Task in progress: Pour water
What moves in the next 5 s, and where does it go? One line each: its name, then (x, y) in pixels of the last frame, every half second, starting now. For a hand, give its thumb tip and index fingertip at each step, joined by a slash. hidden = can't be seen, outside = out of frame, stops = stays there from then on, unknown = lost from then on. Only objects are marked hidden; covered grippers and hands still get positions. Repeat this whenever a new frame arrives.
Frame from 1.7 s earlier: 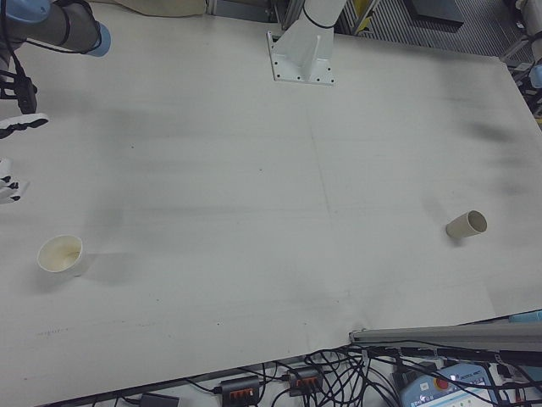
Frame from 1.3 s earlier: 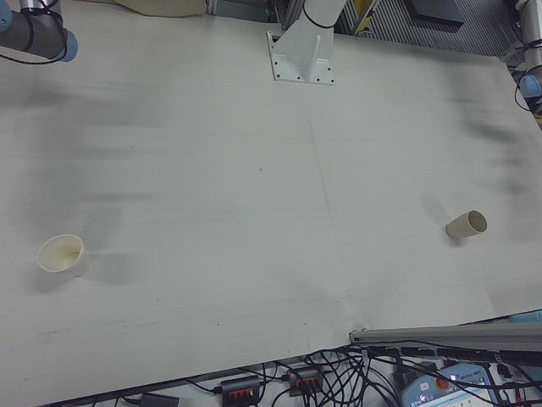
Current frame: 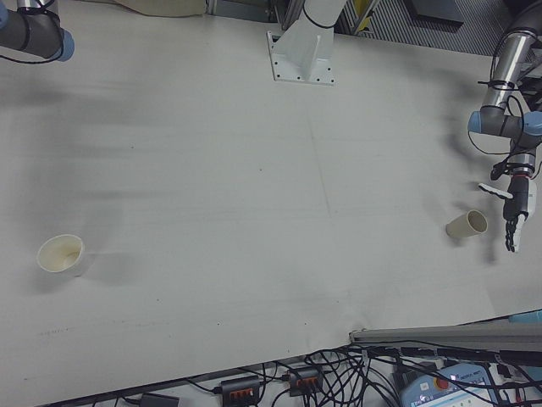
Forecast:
beige cup: (466, 225) (466, 225) (466, 224) (466, 224) (467, 223) (469, 222) (468, 212) (467, 197) (466, 187) stops
left robot hand: outside outside outside outside outside outside outside outside outside (36, 204)/(0, 293) (55, 208)/(13, 296)
right robot hand: (478, 185)/(516, 250) (461, 191)/(493, 256) (454, 194)/(476, 250) (449, 197)/(460, 241) (450, 202)/(457, 236) (452, 208)/(460, 231) (452, 201)/(459, 220) (451, 186)/(456, 206) (450, 176)/(454, 195) stops

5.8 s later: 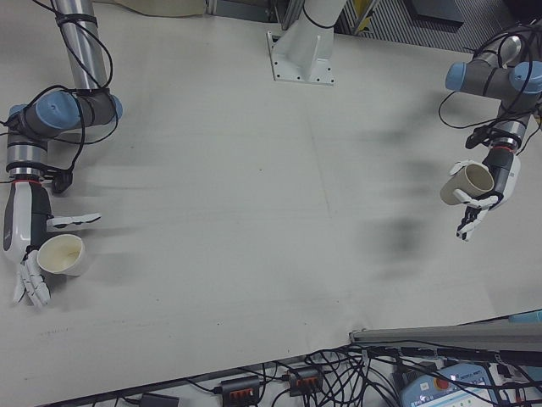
white paper cup: (64, 256) (60, 250) (57, 243) (54, 237) (109, 197) (166, 157) hidden hidden hidden hidden hidden
beige cup: (467, 184) (467, 183) (468, 182) (468, 181) (392, 169) (315, 156) (300, 158) (293, 162) (287, 167) (294, 178) (307, 182)
left robot hand: (101, 215)/(43, 304) (98, 220)/(51, 288) (95, 225)/(58, 271) (92, 230)/(66, 255) (120, 184)/(119, 220) (149, 137)/(173, 185) (190, 141)/(212, 187) (232, 152)/(249, 194) (270, 162)/(282, 201) (279, 166)/(282, 208) (290, 149)/(279, 203)
right robot hand: (451, 172)/(455, 192) (451, 171)/(456, 190) (452, 170)/(456, 189) (452, 170)/(457, 188) (377, 158)/(378, 176) (301, 145)/(296, 163) (287, 147)/(281, 168) (281, 150)/(275, 174) (276, 155)/(270, 181) (283, 165)/(277, 192) (295, 169)/(290, 192)

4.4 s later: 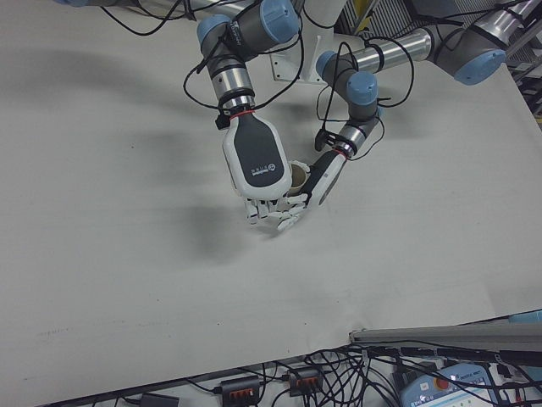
beige cup: (293, 177) (302, 182) (333, 183) (365, 185) (402, 193) (450, 217) (464, 216) (479, 215) (492, 214) stops
left robot hand: (276, 170)/(283, 209) (290, 149)/(279, 203) outside outside outside outside outside outside outside outside outside
right robot hand: (282, 165)/(276, 192) (290, 169)/(284, 192) (319, 170)/(316, 192) (348, 172)/(348, 192) (385, 181)/(387, 200) (434, 205)/(440, 225) (448, 201)/(455, 224) (463, 196)/(471, 224) (475, 192)/(485, 225) (477, 187)/(495, 243) (505, 188)/(522, 245)

